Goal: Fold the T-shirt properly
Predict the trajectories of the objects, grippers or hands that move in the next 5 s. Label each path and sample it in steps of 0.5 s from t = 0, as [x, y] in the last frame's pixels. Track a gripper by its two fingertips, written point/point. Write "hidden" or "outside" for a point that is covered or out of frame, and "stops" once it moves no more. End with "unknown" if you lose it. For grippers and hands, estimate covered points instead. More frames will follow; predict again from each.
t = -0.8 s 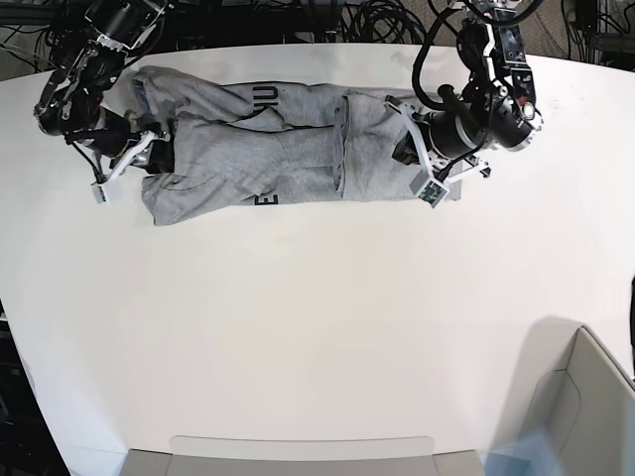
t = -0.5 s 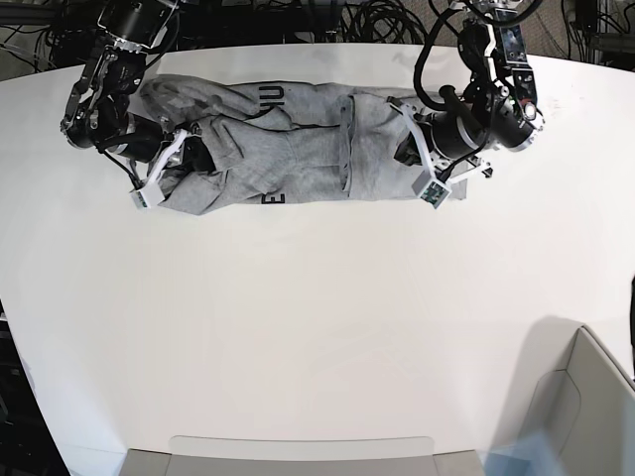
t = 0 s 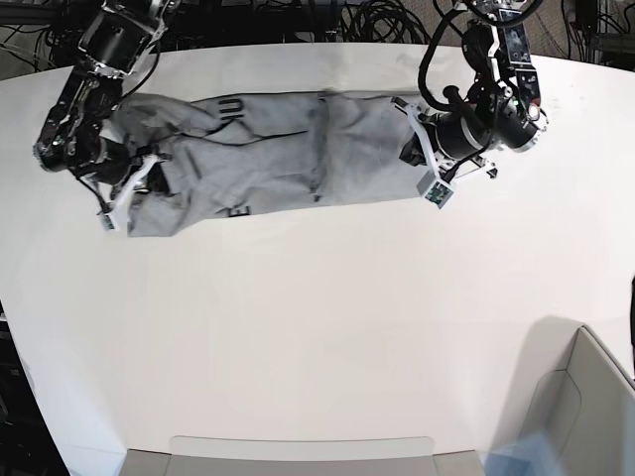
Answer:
grey printed T-shirt: [279, 157] [266, 171] [312, 171] [306, 166] [310, 164] [315, 164] [322, 152] [322, 152] [334, 162] [346, 176] [346, 176]
robot's left gripper: [403, 149]/[403, 149] [458, 145]/[458, 145] [468, 136]/[468, 136] [468, 136]/[468, 136] [467, 136]/[467, 136] [465, 137]/[465, 137] [464, 140]/[464, 140] [358, 138]/[358, 138] [374, 138]/[374, 138] [378, 218]/[378, 218] [351, 178]/[351, 178]
robot's right gripper: [158, 181]/[154, 181] [171, 213]/[167, 215] [296, 203]/[291, 206] [346, 175]/[335, 183] [361, 191]/[342, 206] [272, 154]/[272, 154] [251, 208]/[251, 208] [222, 234]/[221, 234] [239, 180]/[239, 180] [323, 111]/[323, 111] [154, 164]/[154, 164]

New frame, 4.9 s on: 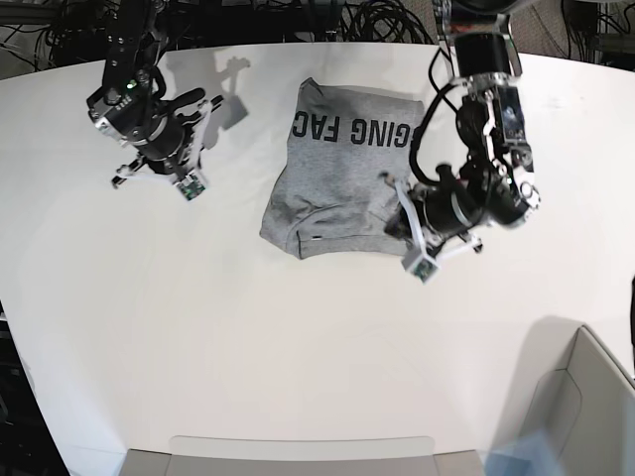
grey printed T-shirt: [346, 176] [347, 178] [409, 217] [482, 241] [504, 240] stops
robot's left gripper: [380, 211]/[380, 211] [324, 175]/[324, 175] [384, 193]/[384, 193] [495, 226]/[495, 226] [509, 293]/[509, 293] [521, 153]/[521, 153] [512, 73]/[512, 73] [527, 30]/[527, 30] outside outside outside
robot's right gripper: [183, 170]/[183, 170] [150, 154]/[149, 154] [148, 155]/[148, 155] [148, 157]/[148, 157] [155, 194]/[154, 194] [201, 131]/[201, 131] [210, 86]/[210, 86] [224, 44]/[224, 44] outside [225, 1]/[224, 1] [151, 7]/[151, 7]

